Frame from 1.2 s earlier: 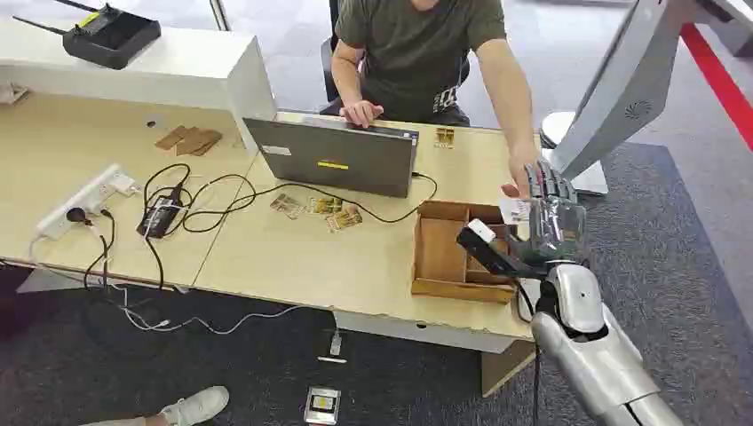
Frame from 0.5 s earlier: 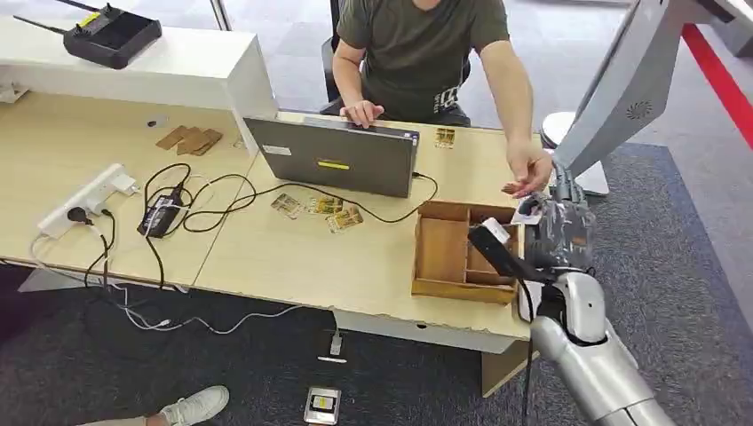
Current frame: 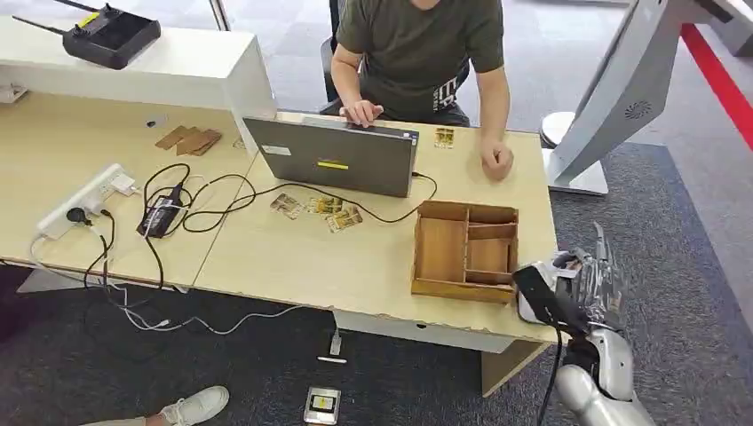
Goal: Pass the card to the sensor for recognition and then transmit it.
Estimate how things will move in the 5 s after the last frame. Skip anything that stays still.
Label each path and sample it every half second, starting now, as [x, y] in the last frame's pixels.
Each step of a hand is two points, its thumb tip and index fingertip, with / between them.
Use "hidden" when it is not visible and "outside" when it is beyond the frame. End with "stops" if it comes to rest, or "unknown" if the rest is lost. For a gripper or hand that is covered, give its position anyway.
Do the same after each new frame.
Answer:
white card: [566, 269] [558, 304] [553, 294] [538, 247] [517, 213] [501, 178] [489, 138] [497, 117] [501, 130] [491, 151] [488, 158]
robot hand: [557, 271]/[558, 259] [549, 305]/[551, 294] [545, 296]/[549, 285] [528, 249]/[529, 236] [506, 214]/[506, 202] [501, 214]/[506, 187] [506, 234]/[519, 182] [501, 266]/[526, 201] [488, 302]/[507, 232] [489, 308]/[503, 236] [489, 301]/[504, 231]
human hand on the right: [491, 165]/[487, 168] [483, 170]/[485, 176] [481, 169]/[484, 175] [480, 169]/[483, 175] [464, 151]/[466, 175] [461, 136]/[462, 162] [468, 126]/[470, 139] [486, 116]/[484, 125] [499, 125]/[493, 136] [495, 146]/[493, 156] [488, 158]/[490, 167]

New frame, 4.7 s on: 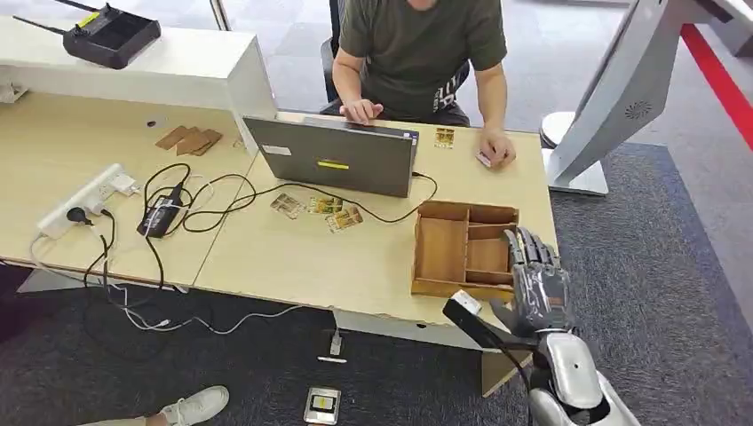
yellow printed card: hidden hidden hidden hidden hidden hidden hidden hidden hidden [476, 200] [480, 185]
robot hand: [493, 302]/[508, 231] [486, 300]/[500, 232] [482, 299]/[495, 234] [479, 303]/[489, 239] [482, 296]/[486, 249] [487, 278]/[490, 244] [492, 258]/[494, 234] [496, 237]/[496, 222] [491, 215]/[485, 204] [486, 201]/[475, 194] [482, 211]/[485, 168]
human hand on the right: [491, 154]/[492, 164] [486, 160]/[489, 168] [484, 161]/[487, 169] [483, 161]/[486, 168] [482, 161]/[486, 168] [482, 161]/[486, 168] [482, 161]/[486, 168] [479, 158]/[482, 168] [463, 143]/[463, 168] [453, 164]/[441, 179] [458, 162]/[438, 167]

